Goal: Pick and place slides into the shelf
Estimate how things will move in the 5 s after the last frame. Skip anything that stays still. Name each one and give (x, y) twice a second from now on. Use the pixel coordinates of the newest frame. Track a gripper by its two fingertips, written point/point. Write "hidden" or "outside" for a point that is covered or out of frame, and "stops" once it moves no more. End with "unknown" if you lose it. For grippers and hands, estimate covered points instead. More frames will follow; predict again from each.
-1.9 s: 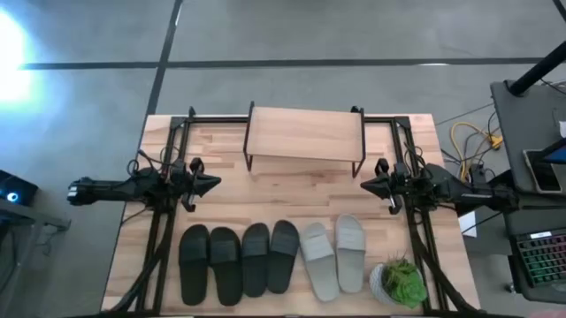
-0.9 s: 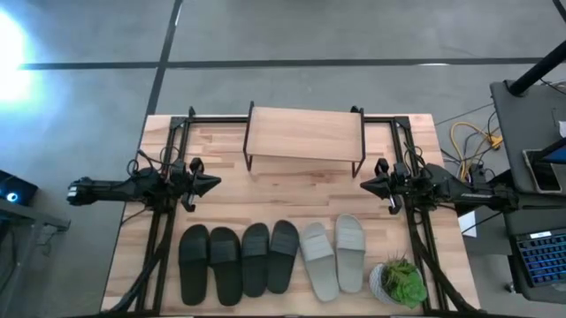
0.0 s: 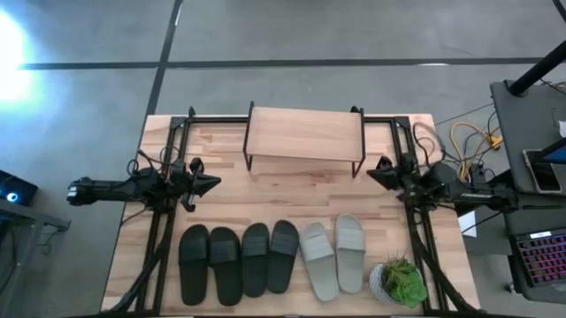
robot's right gripper: (367, 171)/(367, 171) (379, 145)/(379, 145) (395, 146)/(395, 146) (288, 163)/(288, 163) (322, 193)/(322, 192) (349, 234)/(349, 234) (364, 256)/(364, 256) (356, 251)/(358, 242) (347, 251)/(350, 240) (348, 246)/(350, 236) (352, 232)/(353, 231)

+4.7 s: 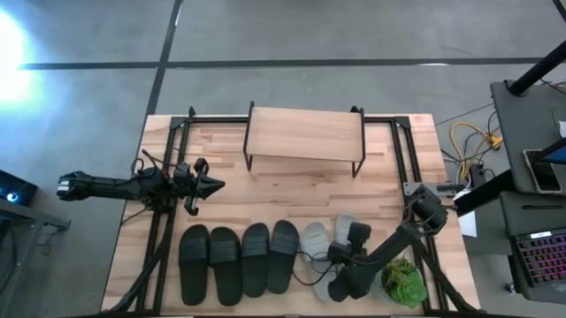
light gray slide sandal: (349, 253) (347, 243) (341, 223) (337, 206) (336, 193) (337, 187) stops
robot's right gripper: (351, 242)/(354, 233) (351, 226)/(351, 226) (341, 205)/(341, 205) (335, 185)/(335, 184) (337, 169)/(337, 169) (339, 171)/(341, 166) (335, 181)/(337, 173) (337, 212)/(342, 204) (346, 224)/(346, 224) (339, 224)/(339, 224) (342, 229)/(342, 229)

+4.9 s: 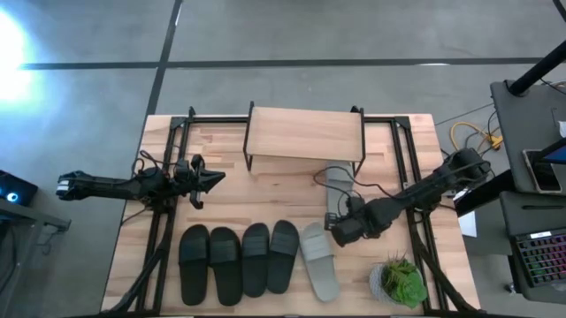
light gray slide sandal: (339, 188) (339, 187) (339, 183) (339, 168) (338, 159) stops
robot's right gripper: (341, 229)/(341, 229) (345, 227)/(345, 227) (341, 209)/(341, 209) (346, 194)/(346, 194) (345, 186)/(345, 186) (337, 201)/(337, 201) (327, 255)/(327, 255) (321, 275)/(321, 275) (314, 279)/(314, 279) (323, 303)/(328, 300) (335, 298)/(335, 298)

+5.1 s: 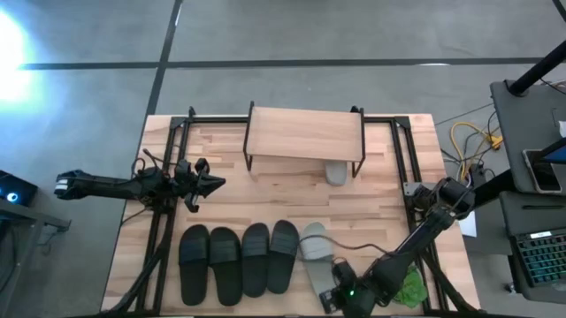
light gray slide sandal: (319, 261) (319, 261) (317, 254) (313, 243) (296, 191) (287, 178) (286, 177) (286, 177) (287, 176) (296, 172) (309, 170)
wooden shelf with black frame: (305, 138) (305, 138) (305, 138) (305, 138) (305, 138) (305, 138) (305, 138) (305, 138) (305, 138) (312, 133) (322, 131)
robot's left gripper: (226, 182)/(226, 182) (227, 182)/(227, 182) (228, 182)/(228, 182) (228, 183)/(228, 183) (228, 183)/(228, 183) (230, 186)/(230, 186) (237, 187)/(237, 187) (260, 187)/(260, 187) (273, 182)/(273, 182) (281, 169)/(281, 169) (298, 170)/(298, 170)
robot's right gripper: (330, 306)/(330, 306) (329, 314)/(329, 314) (332, 313)/(332, 313) (325, 278)/(325, 278) (314, 217)/(314, 217) (313, 202)/(313, 202) (337, 182)/(337, 182) (339, 169)/(339, 169) (342, 167)/(342, 167) (345, 167)/(345, 167) (348, 166)/(348, 166)

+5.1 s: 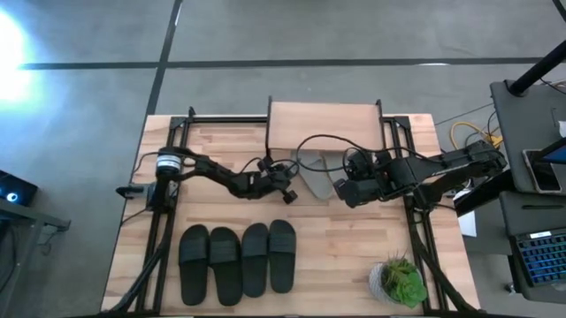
robot's left gripper: (294, 171)/(294, 171) (278, 171)/(278, 171) (249, 164)/(249, 164) (224, 150)/(224, 150) (219, 149)/(219, 149) (222, 153)/(222, 153) stops
robot's right gripper: (348, 167)/(348, 167) (352, 170)/(352, 170) (340, 194)/(340, 194) (364, 181)/(367, 180) (336, 195)/(345, 193) (340, 217)/(340, 217) (352, 209)/(352, 209) (339, 218)/(339, 218) (335, 226)/(335, 226) (320, 207)/(320, 207) (312, 198)/(312, 198)

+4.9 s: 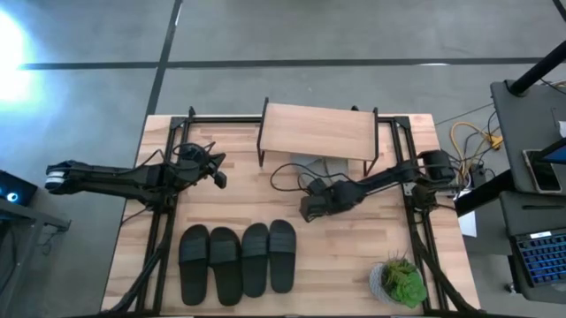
light gray slide sandal: (310, 171) (310, 169) (310, 169) (310, 167) (310, 166) (308, 162) (304, 153) stops
robot's left gripper: (224, 153)/(224, 153) (225, 154)/(225, 154) (227, 157)/(227, 157) (229, 160)/(229, 160) (229, 160)/(229, 160) (229, 160)/(229, 160) (230, 161)/(230, 161) (233, 163)/(233, 163) (230, 151)/(230, 151) (244, 145)/(244, 145) (252, 162)/(252, 162)
robot's right gripper: (315, 200)/(315, 200) (310, 185)/(310, 185) (305, 192)/(305, 192) (329, 199)/(329, 199) (329, 197)/(329, 197) (321, 192)/(322, 192) (318, 178)/(318, 178) (323, 192)/(323, 192) (350, 179)/(350, 179) (358, 174)/(364, 174) (356, 174)/(366, 174)

